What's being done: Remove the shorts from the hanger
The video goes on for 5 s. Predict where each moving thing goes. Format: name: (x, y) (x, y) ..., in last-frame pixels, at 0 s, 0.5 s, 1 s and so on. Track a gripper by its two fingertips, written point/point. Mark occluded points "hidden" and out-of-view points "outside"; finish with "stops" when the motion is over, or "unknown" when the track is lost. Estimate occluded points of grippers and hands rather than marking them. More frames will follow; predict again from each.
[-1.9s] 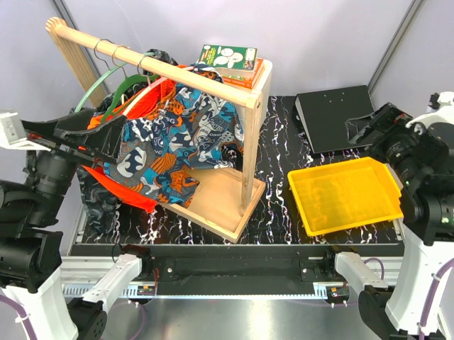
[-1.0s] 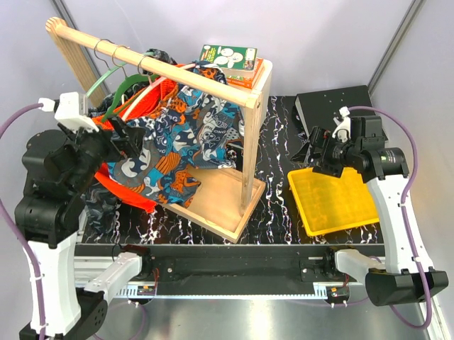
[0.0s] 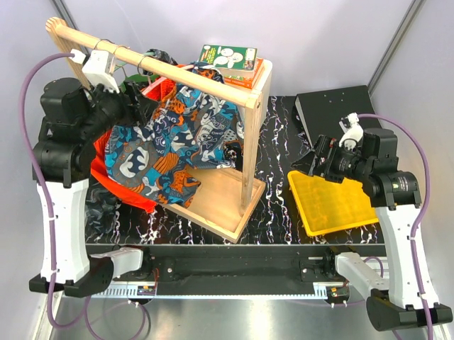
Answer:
blue and orange patterned shorts: (175, 140) (181, 139) (182, 137) (161, 159) (172, 168) (192, 179) (204, 188) (209, 193) stops
pink hanger: (155, 98) (162, 96) (162, 94) (150, 101) (167, 129) (193, 141) (212, 151) (221, 157) (221, 158) (220, 157) (216, 151)
robot's left gripper: (137, 100)/(157, 102) (151, 104)/(153, 104) (152, 101)/(154, 102) (128, 114)/(130, 114) (158, 134)/(160, 134) (183, 136)/(184, 137) (207, 151)/(208, 151) (216, 152)/(217, 152) (216, 153)/(216, 153) (214, 154)/(215, 154) (200, 145)/(201, 145)
robot's right gripper: (293, 166)/(311, 170) (293, 167)/(312, 171) (293, 167)/(312, 172) (293, 168)/(312, 172) (293, 166)/(311, 171) (282, 150)/(298, 157) (264, 137)/(279, 144) (255, 135)/(271, 142) (260, 137)/(272, 141) (269, 140)/(269, 140) (282, 139)/(282, 139)

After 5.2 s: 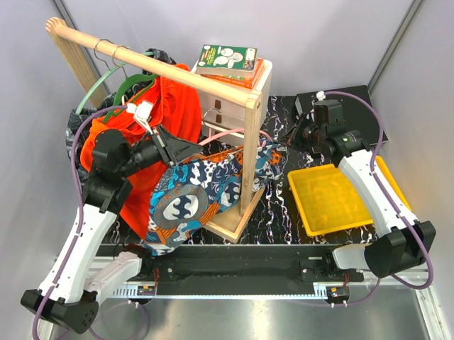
blue and orange patterned shorts: (207, 193) (208, 193) (203, 192) (196, 189) (194, 184) (199, 182) (205, 190) (210, 194) stops
pink hanger: (214, 149) (212, 143) (216, 133) (230, 121) (218, 105) (241, 95) (235, 93) (211, 138) (198, 157) (221, 145) (232, 132)
robot's left gripper: (200, 145)/(201, 145) (198, 141)/(199, 141) (202, 127)/(202, 127) (221, 118)/(222, 118) (206, 99)/(207, 100) (227, 96)/(228, 98) (224, 88)/(225, 89) (210, 127)/(211, 127) (193, 147)/(194, 148) (212, 135)/(212, 135) (221, 122)/(222, 123)
robot's right gripper: (282, 141)/(282, 141) (282, 150)/(282, 150) (262, 156)/(262, 156) (255, 151)/(255, 151) (260, 152)/(260, 152) (258, 147)/(258, 147) (256, 144)/(256, 144) (267, 142)/(267, 142) (273, 144)/(273, 144) stops

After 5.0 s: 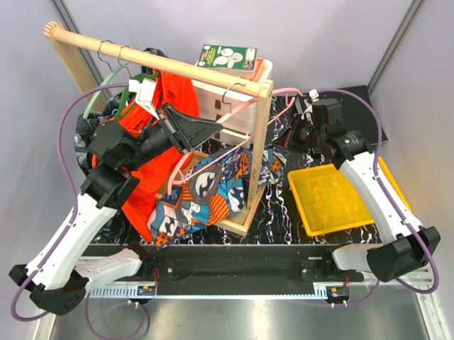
blue and orange patterned shorts: (211, 193) (211, 193) (212, 193) (218, 190) (247, 176) (306, 142) (355, 138) (374, 149) (352, 118) (374, 143) (364, 172)
pink hanger: (231, 132) (240, 130) (245, 130) (244, 136) (250, 142) (253, 143) (248, 143) (243, 138) stops
robot's left gripper: (220, 123)/(221, 123) (231, 120)/(232, 120) (237, 121)/(238, 121) (225, 126)/(234, 131) (174, 143)/(189, 157) (146, 161)/(163, 173) (139, 164)/(158, 175) (142, 164)/(160, 174) (143, 165)/(161, 175) (146, 166)/(164, 176) (148, 168)/(166, 177)
robot's right gripper: (275, 144)/(275, 144) (276, 144)/(276, 144) (277, 145)/(277, 145) (281, 145)/(281, 145) (322, 124)/(322, 124) (368, 62)/(368, 62) (442, 44)/(442, 44) outside (435, 28)/(435, 28) outside (413, 87)/(413, 87)

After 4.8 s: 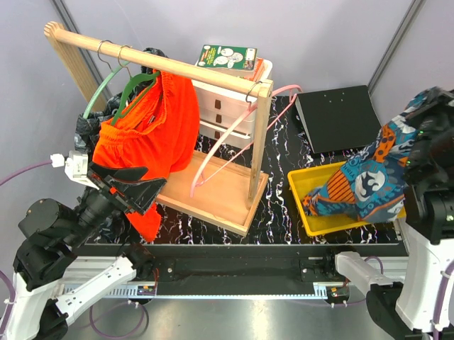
blue and orange patterned shorts: (372, 174) (349, 171) (341, 188) (338, 196) (336, 197) (336, 197) (336, 197) (336, 197) (339, 197) stops
pink hanger: (244, 133) (243, 139) (247, 142) (252, 143) (252, 143) (249, 143) (245, 142) (242, 137) (243, 135) (242, 135) (243, 139)
robot's left gripper: (148, 167)/(166, 176) (150, 168)/(168, 177) (151, 168)/(170, 177) (151, 168)/(170, 177) (148, 167)/(167, 176) (132, 165)/(151, 176) (110, 167)/(130, 177) (111, 168)/(131, 178) (113, 171)/(131, 181) (92, 157)/(118, 165) (103, 108)/(140, 112)
robot's right gripper: (437, 87)/(437, 87) (387, 87)/(387, 87) (383, 152)/(383, 152) (370, 198)/(370, 198) (341, 206)/(341, 206) (326, 208)/(326, 208) (331, 180)/(347, 198) (306, 176)/(312, 181) (314, 197)/(314, 197) (310, 179)/(325, 190) (303, 171)/(320, 180)

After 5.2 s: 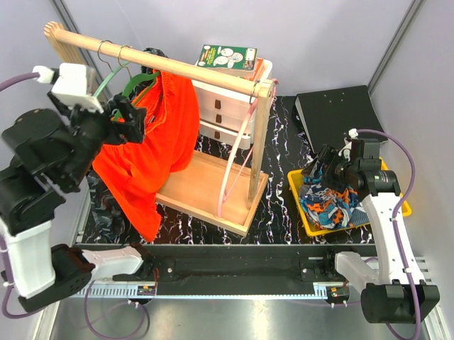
orange shorts: (148, 143) (148, 143) (148, 143) (155, 143) (156, 144) (162, 153) (176, 170) (194, 182) (209, 193) stops
dark green hanger: (139, 92) (139, 92) (139, 92) (146, 92) (148, 93) (151, 108) (168, 132) (192, 144) (227, 155) (235, 151) (238, 150)
robot's left gripper: (106, 103)/(145, 107) (101, 101)/(132, 102) (120, 96)/(137, 97) (137, 96)/(138, 96) (139, 98)/(140, 99) (135, 105)/(136, 105) (161, 140)/(161, 141) (183, 145)/(183, 145) (217, 156)/(218, 156) (226, 151)/(226, 151) (230, 149)/(230, 149)
robot's right gripper: (303, 173)/(320, 182) (303, 175)/(322, 184) (303, 176)/(322, 184) (303, 176)/(322, 184) (303, 176)/(322, 185) (303, 176)/(322, 185) (301, 175)/(319, 185) (289, 156)/(300, 167) (284, 147)/(291, 157) (265, 150)/(273, 157) (260, 147)/(270, 154)

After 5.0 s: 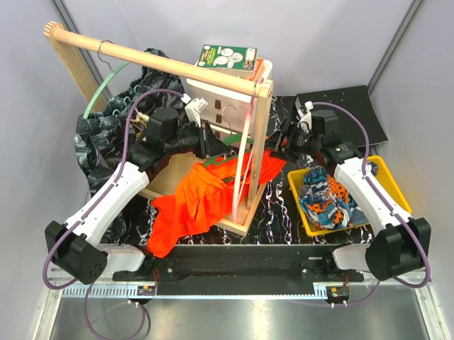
orange shorts: (209, 194) (211, 194) (217, 189) (218, 192) (217, 194) (215, 194) (217, 196) (261, 170) (320, 134) (366, 134) (401, 157)
dark green hanger: (238, 149) (238, 151) (242, 150) (239, 138) (239, 124) (237, 107) (234, 109) (220, 127) (201, 150) (194, 162) (194, 162)
robot's left gripper: (230, 149)/(230, 149) (231, 151)/(232, 152) (228, 155)/(228, 155) (213, 149)/(213, 149) (219, 143)/(219, 143) (221, 118)/(221, 118) (227, 105)/(227, 105) (202, 138)/(202, 138) (189, 164)/(190, 164) (181, 171)/(182, 171) (180, 169)/(181, 170)
robot's right gripper: (260, 147)/(270, 154) (269, 150)/(269, 150) (293, 148)/(293, 148) (300, 158)/(300, 158) (279, 165)/(279, 165) (263, 168)/(263, 168) (267, 160)/(267, 160) (314, 130)/(314, 130) (365, 67)/(365, 67) (432, 46)/(432, 46) outside

